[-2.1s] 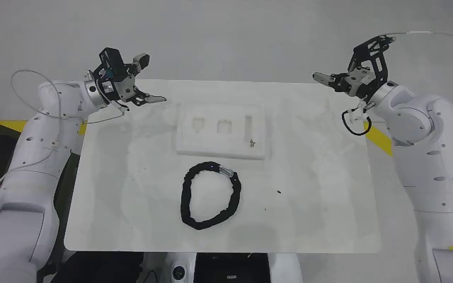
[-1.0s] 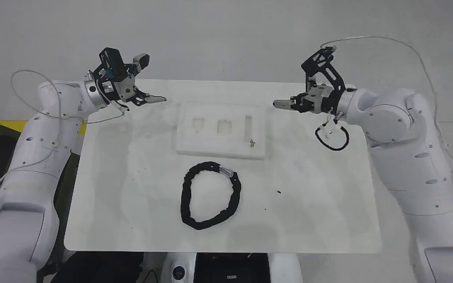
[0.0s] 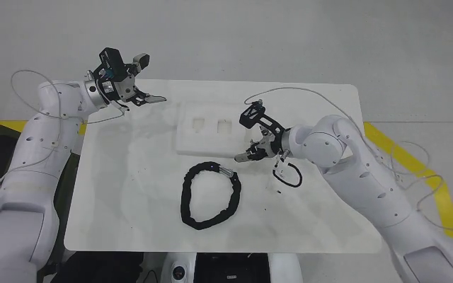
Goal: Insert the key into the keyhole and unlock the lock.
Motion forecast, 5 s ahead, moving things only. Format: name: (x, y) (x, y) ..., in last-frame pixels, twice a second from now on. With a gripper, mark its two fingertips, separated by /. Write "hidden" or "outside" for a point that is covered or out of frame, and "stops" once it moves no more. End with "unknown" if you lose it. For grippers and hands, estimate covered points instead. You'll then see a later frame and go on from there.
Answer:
small metal key: (252, 143) (252, 143) (252, 143) (252, 143) (254, 141) (260, 127) (263, 110) (266, 97) (275, 91) (278, 89) (278, 89)
robot's left gripper: (147, 55)/(165, 101) (147, 55)/(165, 101) (147, 55)/(165, 100) (147, 55)/(165, 101) (147, 55)/(165, 101) (147, 55)/(165, 100) (147, 55)/(165, 100) (147, 55)/(165, 101) (151, 58)/(168, 103) (199, 102)/(202, 150) (222, 146)/(204, 194)
robot's right gripper: (234, 161)/(259, 134) (231, 165)/(257, 139) (240, 153)/(253, 141) (246, 147)/(253, 141) (251, 141)/(252, 140) (261, 127)/(261, 127) (261, 108)/(261, 108) (274, 91)/(274, 91) (281, 86)/(282, 86) stops

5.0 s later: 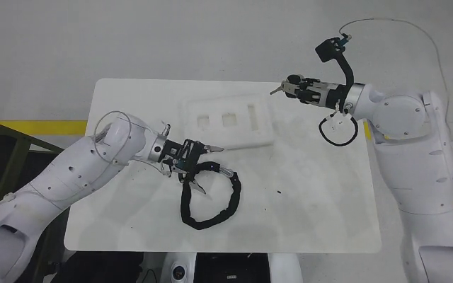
small metal key: (278, 89) (278, 89) (278, 89) (278, 89) (278, 89) (278, 89) (278, 89) (278, 89) (264, 101) (246, 117) (238, 126)
black sleeved chain lock: (211, 195) (211, 195) (211, 195) (211, 195) (211, 195) (211, 195) (211, 195) (210, 193) (208, 186) (206, 178) (206, 169)
robot's left gripper: (222, 146)/(204, 194) (221, 144)/(204, 188) (221, 143)/(204, 188) (229, 152)/(209, 195) (228, 158)/(209, 197) (229, 156)/(213, 191) (229, 160)/(221, 180) (227, 165)/(226, 168) (220, 150)/(220, 154) (212, 141)/(213, 145) (208, 134)/(209, 137)
robot's right gripper: (281, 86)/(282, 86) (281, 86)/(282, 86) (281, 86)/(282, 86) (281, 86)/(282, 86) (281, 86)/(282, 86) (281, 86)/(282, 86) (281, 86)/(282, 86) (281, 86)/(282, 86) (277, 93)/(277, 92) (249, 114)/(249, 113) (240, 123)/(241, 122)

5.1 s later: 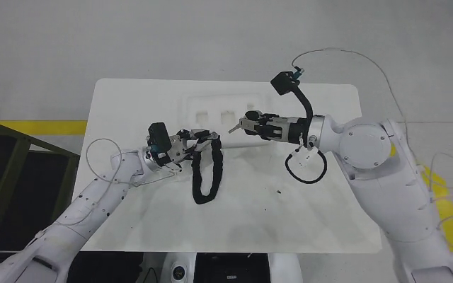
small metal key: (236, 127) (238, 124) (238, 125) (234, 132) (228, 141) (226, 142) (224, 143) (223, 141) stops
robot's left gripper: (210, 132)/(211, 136) (216, 134)/(217, 137) (216, 134)/(217, 137) (211, 140)/(212, 143) stops
robot's right gripper: (240, 123)/(240, 123) (242, 120)/(243, 120) (242, 120)/(243, 120) (238, 130)/(238, 130) (225, 143)/(225, 142) (228, 143)/(228, 142) (225, 143)/(226, 143) (223, 139)/(224, 139) (223, 139)/(224, 139) (223, 141)/(223, 141) (219, 146)/(219, 145)

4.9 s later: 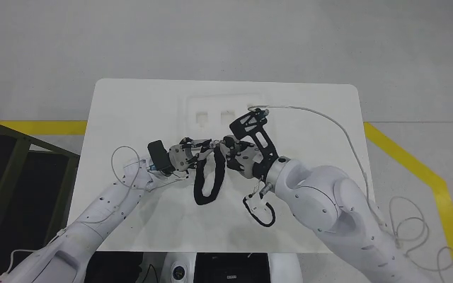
small metal key: (221, 142) (218, 142) (216, 141) (217, 141) (220, 140) (227, 140) (232, 144) (232, 149) (232, 151) (230, 154) (228, 156)
black sleeved chain lock: (210, 172) (210, 172) (210, 172) (210, 172) (210, 172) (211, 175) (212, 178) (212, 180) (212, 181) stops
robot's left gripper: (212, 141)/(213, 144) (212, 141)/(213, 144) (212, 141)/(213, 144) (212, 141)/(213, 144) (214, 140)/(215, 144) (219, 141)/(219, 145) (224, 148)/(224, 152) (224, 152)/(223, 156) stops
robot's right gripper: (219, 146)/(219, 146) (215, 145)/(216, 145) (211, 143)/(212, 142) (200, 148)/(230, 126) (206, 161)/(233, 115) (220, 176)/(236, 120) (232, 183)/(237, 124) (241, 176)/(240, 121) (238, 160)/(235, 137) (233, 159)/(231, 145) (227, 159)/(227, 158)

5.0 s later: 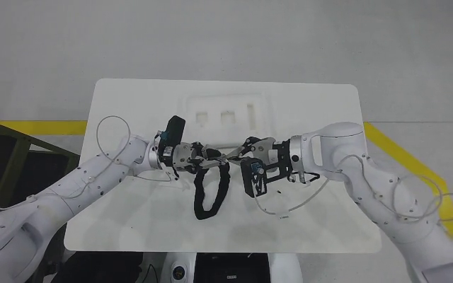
small metal key: (228, 156) (227, 156) (226, 156) (226, 155) (226, 155) (223, 154) (214, 150) (204, 130) (207, 132) stops
black sleeved chain lock: (211, 185) (210, 184) (210, 184) (210, 184) (210, 183) (209, 183) (202, 180) (197, 170) stops
robot's left gripper: (222, 155)/(221, 159) (221, 155)/(221, 158) (221, 155)/(220, 158) (219, 155)/(219, 158) (218, 154)/(218, 158) (217, 153)/(217, 157) (201, 153)/(201, 157) (191, 130)/(191, 133) (180, 106)/(192, 139) (137, 67)/(165, 108) (114, 50)/(149, 93)
robot's right gripper: (227, 159)/(227, 158) (224, 160)/(224, 159) (219, 163)/(221, 154) (217, 182)/(224, 140) (222, 163)/(225, 147) (223, 155)/(223, 154) (222, 174)/(237, 131) (225, 182)/(243, 131) (226, 178)/(245, 128) (258, 130)/(293, 86) (277, 102)/(320, 54)

